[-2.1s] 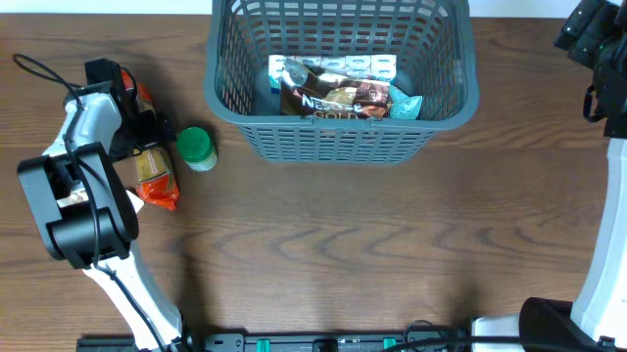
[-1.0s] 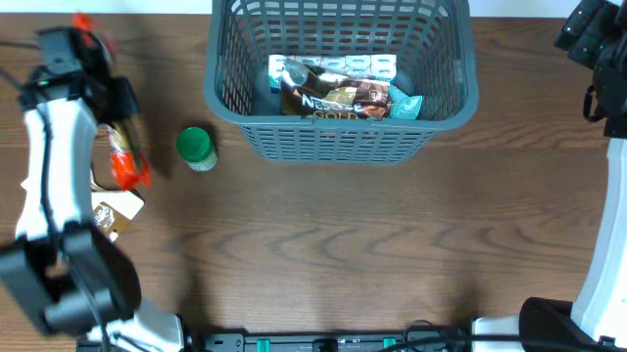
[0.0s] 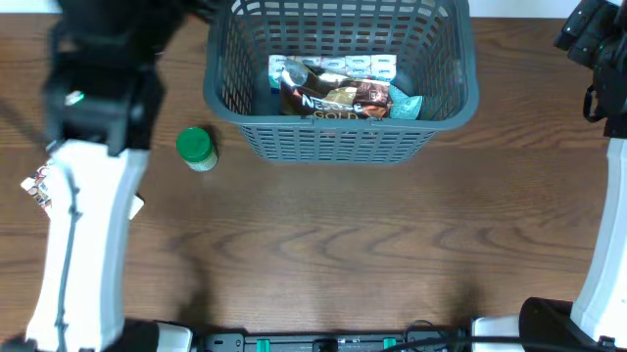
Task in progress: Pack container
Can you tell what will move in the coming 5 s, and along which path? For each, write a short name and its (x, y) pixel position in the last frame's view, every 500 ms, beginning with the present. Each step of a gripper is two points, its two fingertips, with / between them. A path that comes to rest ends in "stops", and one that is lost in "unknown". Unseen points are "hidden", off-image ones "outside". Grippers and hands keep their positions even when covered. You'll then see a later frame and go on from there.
orange spaghetti packet: hidden (306, 18) (324, 39) (322, 81) (319, 100) stops
left gripper: (186, 2)/(216, 8) (306, 8)/(325, 25) (314, 27)/(333, 47) (304, 16)/(330, 38) (246, 43)/(280, 55) (157, 102)/(198, 94) (159, 115)/(205, 106) (163, 123)/(206, 110) (172, 154)/(217, 143) stops

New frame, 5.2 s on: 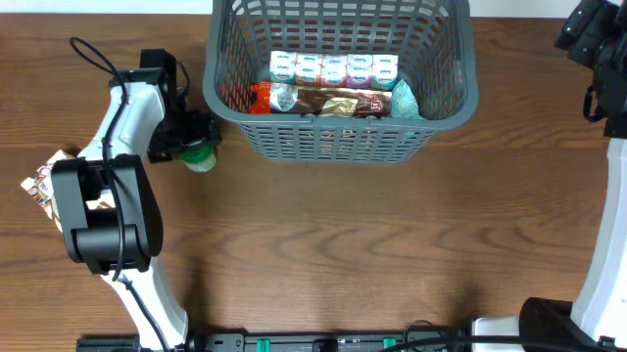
green-lidded jar: (197, 150) (196, 151) (195, 153) (191, 142) (184, 123) hidden hidden (322, 4) (329, 23) (326, 72) (325, 83)
left gripper: (173, 152)/(218, 139) (176, 153)/(215, 142) (179, 155)/(213, 145) (176, 145)/(209, 135) (170, 127)/(202, 118) (151, 90)/(185, 80) (157, 25)/(193, 33) (282, 3)/(309, 21) (319, 16)/(346, 37) (314, 10)/(347, 32) (228, 51)/(263, 69)

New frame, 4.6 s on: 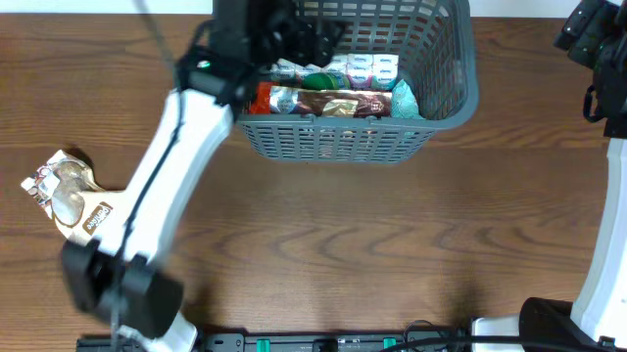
cream pouch with brown label: (82, 204) (82, 204) (82, 204) (82, 204) (82, 204) (82, 204) (82, 204) (82, 204) (82, 203) (84, 203) (62, 107)
left gripper: (312, 8)/(347, 29) (207, 62)/(242, 79) (103, 115)/(138, 129) (62, 143)/(100, 154) (64, 153)/(106, 164) (66, 162)/(112, 173) (67, 193)/(115, 178) (67, 205)/(108, 180) (73, 202)/(95, 185) (77, 202)/(94, 188) (50, 106)/(64, 104)

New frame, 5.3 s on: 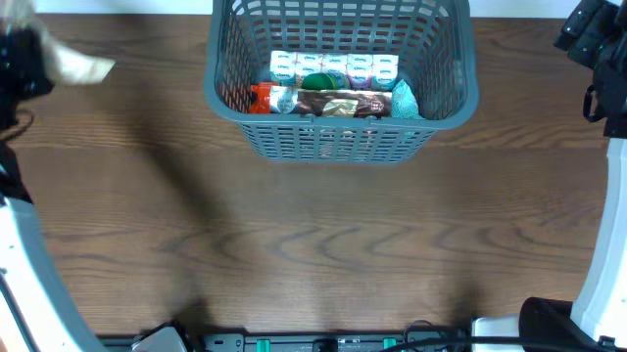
cream pouch with brown label: (47, 43) (188, 13) (290, 20) (322, 35) (331, 50) (347, 66) stops
left gripper: (31, 41)/(43, 47) (162, 8)/(171, 16) (273, 12)/(282, 20) (318, 25)/(326, 33) (315, 28)/(329, 46) (268, 7)/(302, 41) (159, 4)/(211, 21) (90, 14)/(161, 13) (31, 23)/(118, 5) stops

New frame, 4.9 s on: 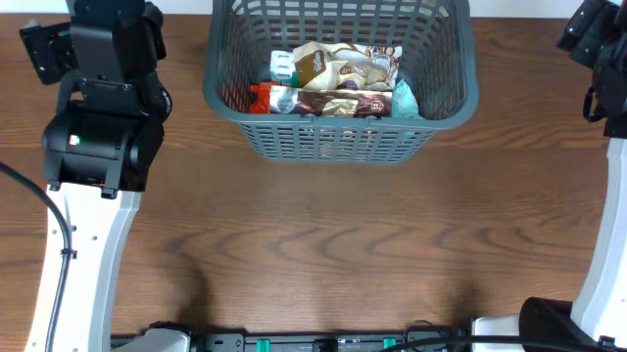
left gripper: (31, 23)/(118, 5) (31, 23)/(118, 5) (31, 23)/(118, 5) (31, 23)/(118, 5) (31, 23)/(118, 5) (31, 23)/(118, 5) (31, 23)/(118, 5) (31, 23)/(118, 5) (28, 24)/(117, 7) (9, 28)/(116, 18) (31, 111)/(126, 90)
right gripper: outside outside (531, 97)/(623, 115) (458, 172)/(543, 161) (445, 183)/(523, 175) (434, 192)/(506, 187) (430, 196)/(500, 190) stops

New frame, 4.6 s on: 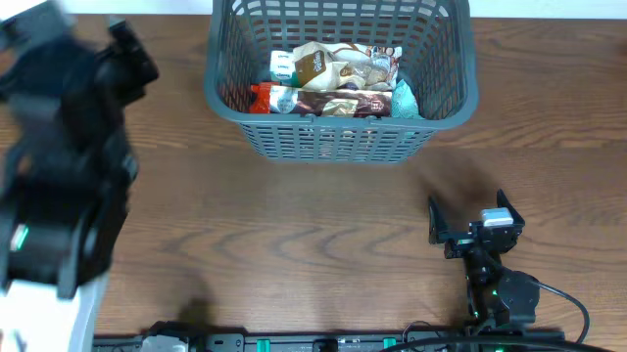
left gripper: (5, 29)/(116, 21) (38, 131)/(129, 107) (71, 233)/(142, 194) (99, 231)/(167, 203) (119, 226)/(187, 203) (127, 221)/(199, 200) (129, 220)/(201, 200) (133, 220)/(202, 203) (134, 215)/(199, 204) stops

